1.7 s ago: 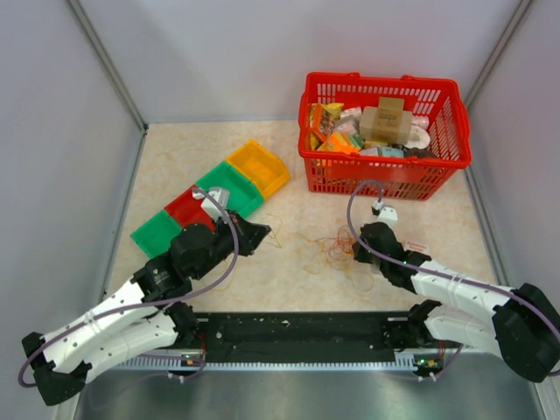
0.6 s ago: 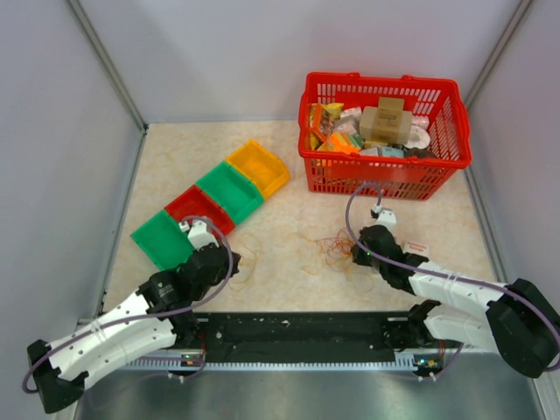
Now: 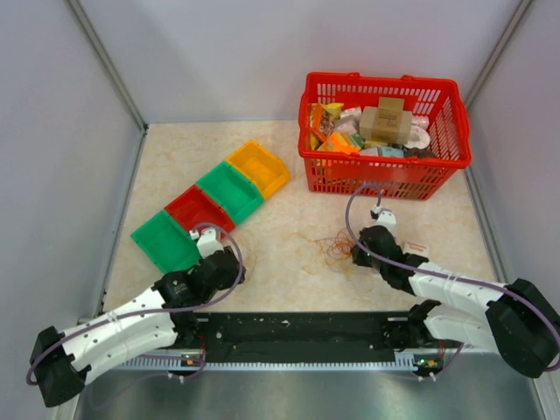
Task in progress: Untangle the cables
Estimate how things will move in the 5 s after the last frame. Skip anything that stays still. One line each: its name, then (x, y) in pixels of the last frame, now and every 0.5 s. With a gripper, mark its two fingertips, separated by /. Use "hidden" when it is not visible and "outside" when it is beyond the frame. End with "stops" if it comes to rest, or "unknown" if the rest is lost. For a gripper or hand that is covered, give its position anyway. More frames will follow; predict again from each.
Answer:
yellow cable: (240, 259) (238, 258) (236, 256) (235, 255) hidden (257, 163) (258, 165) (259, 168) stops
robot's left gripper: (232, 272)/(243, 269) (233, 266)/(262, 269) (240, 272)/(261, 275) (258, 270)/(258, 270) (268, 227)/(268, 227) (273, 162)/(273, 162) (272, 134)/(272, 134) (267, 134)/(267, 134) (255, 145)/(255, 145) (254, 161)/(254, 161) (259, 158)/(260, 158)

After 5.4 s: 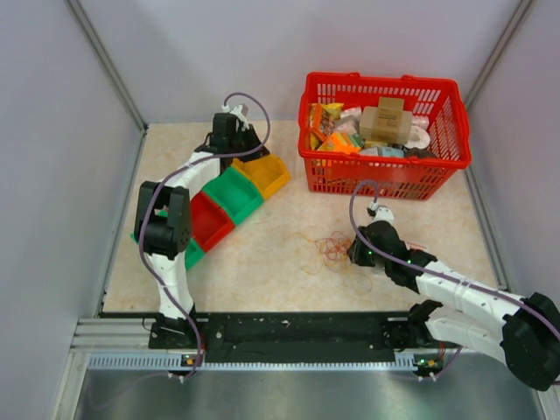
row of coloured bins: (210, 210) (210, 210) (210, 210) (210, 210) (210, 210) (209, 210) (206, 212) (202, 214) stops
robot's left gripper: (266, 153)/(267, 153) (259, 160)/(265, 158) (244, 160)/(262, 154) (250, 166)/(263, 163) (267, 180)/(279, 182) (262, 178)/(274, 182) (264, 179)/(276, 183) (260, 187)/(272, 190) (256, 185)/(274, 188) (253, 187)/(272, 186) (267, 231)/(281, 232)
robot's right gripper: (348, 251)/(352, 251) (348, 250)/(352, 251) (348, 252)/(351, 252) (346, 252)/(350, 252) (346, 250)/(350, 251) (346, 251)/(350, 251) (347, 252)/(351, 252) (346, 251)/(351, 251) (346, 251)/(351, 251) (343, 255)/(348, 255) (332, 258)/(337, 258)

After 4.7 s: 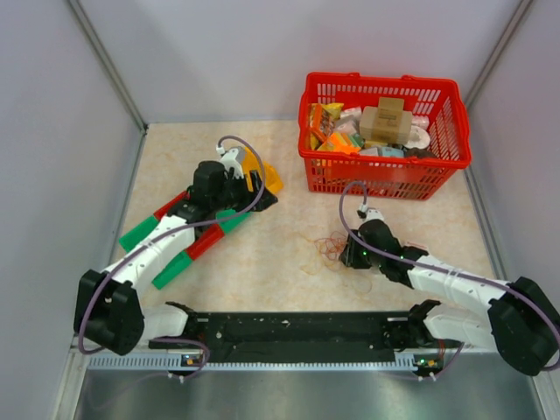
yellow cable: (326, 255) (319, 255) (319, 256) (318, 257) (318, 258) (308, 255) (298, 248) (290, 237) (277, 237) (274, 239) (272, 240)
red cable: (333, 247) (328, 247) (326, 247) (323, 248) (320, 248) (308, 250) (295, 253) (288, 243) (280, 239) (289, 270) (274, 262)
robot's left gripper: (260, 199)/(276, 199) (270, 249)/(283, 251) (280, 262)/(292, 266) (297, 243)/(312, 250) (302, 250)/(304, 251) (295, 232)/(295, 232) (292, 229)/(292, 229) (286, 220)/(286, 220) (266, 211)/(266, 211) (266, 211)/(266, 211) (271, 212)/(271, 212)
robot's right gripper: (340, 257)/(346, 257) (326, 263)/(331, 263) (314, 265)/(315, 265) (320, 265)/(321, 264) (324, 264)/(326, 264) (326, 267)/(329, 267) (314, 257)/(329, 253) (293, 261)/(307, 252) (306, 253)/(308, 252) (304, 262)/(320, 253) (275, 255)/(291, 244)

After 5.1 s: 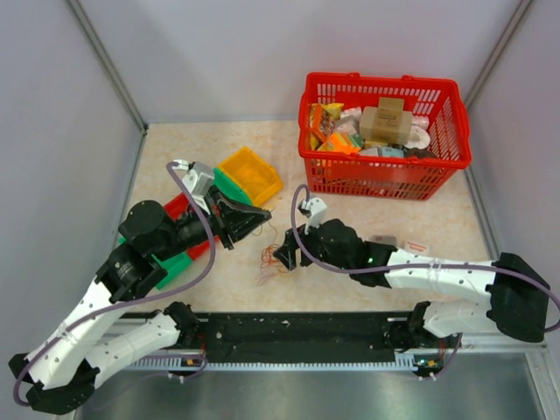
yellow cable: (272, 240) (272, 240) (253, 234) (230, 223) (242, 214) (242, 213) (240, 206) (193, 191) (213, 201) (258, 219) (257, 229)
red cable: (272, 261) (272, 269) (267, 282) (258, 295) (260, 295) (260, 295) (260, 293) (275, 281) (290, 274) (304, 271) (304, 270)
robot's left gripper: (270, 212)/(270, 212) (267, 212)/(267, 212) (244, 207)/(244, 207) (220, 197)/(220, 197) (240, 194)/(240, 194) (240, 194)/(240, 194) (239, 193)/(239, 193) (169, 183)/(169, 183) (209, 174)/(209, 174) (249, 205)/(249, 205) (262, 221)/(262, 221)
robot's right gripper: (274, 253)/(290, 243) (273, 255)/(277, 253) (307, 257)/(307, 257) (300, 261)/(314, 254) (260, 256)/(272, 244) (248, 259)/(255, 250) (253, 254)/(253, 254) (322, 256)/(322, 256) (339, 251)/(339, 251) (359, 249)/(359, 249) (360, 252)/(360, 252)

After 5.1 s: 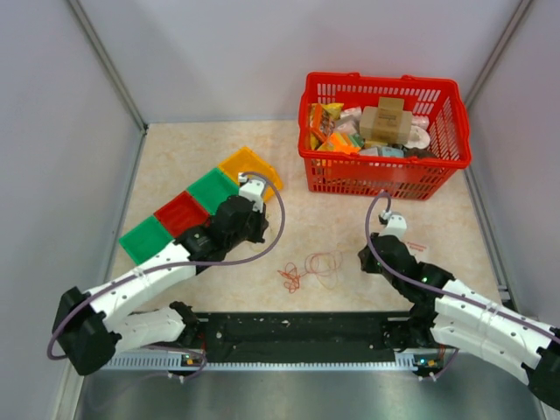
yellow cable: (256, 229) (262, 239) hidden hidden hidden hidden hidden hidden (272, 221) (268, 179) (247, 134)
robot's left gripper: (266, 224)/(266, 224) (269, 237)/(271, 237) (270, 241)/(284, 245) (277, 248)/(282, 249) (276, 247)/(283, 249) (276, 246)/(284, 248) (275, 244)/(285, 247) (279, 246)/(279, 246) (278, 179)/(278, 179) (262, 152)/(262, 152) (252, 104)/(252, 104)

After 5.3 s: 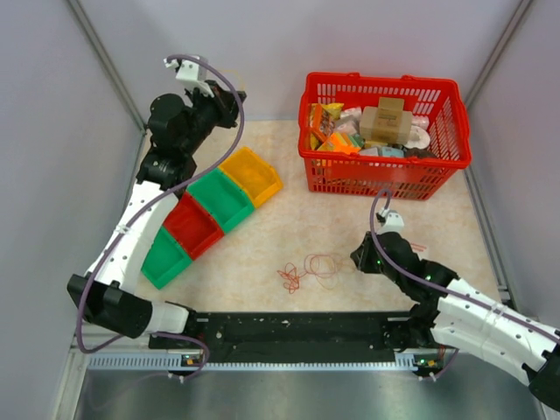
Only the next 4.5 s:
yellow cable: (236, 109) (246, 145) (254, 169) (254, 174) stops
robot's left gripper: (242, 93)/(242, 93) (244, 112)/(244, 112) (255, 157)/(255, 157) (254, 165)/(254, 165) (246, 168)/(254, 164) (238, 164)/(253, 157) (266, 212)/(283, 211) (280, 262)/(299, 269) (291, 271)/(293, 271) (287, 252)/(291, 254)
robot's right gripper: (352, 254)/(354, 254) (351, 254)/(354, 254) (351, 254)/(353, 254) (349, 256)/(352, 256) (348, 256)/(351, 256) (346, 256)/(349, 256) (340, 263)/(348, 263) (329, 265)/(348, 264) (329, 268)/(347, 267) (331, 269)/(345, 269)

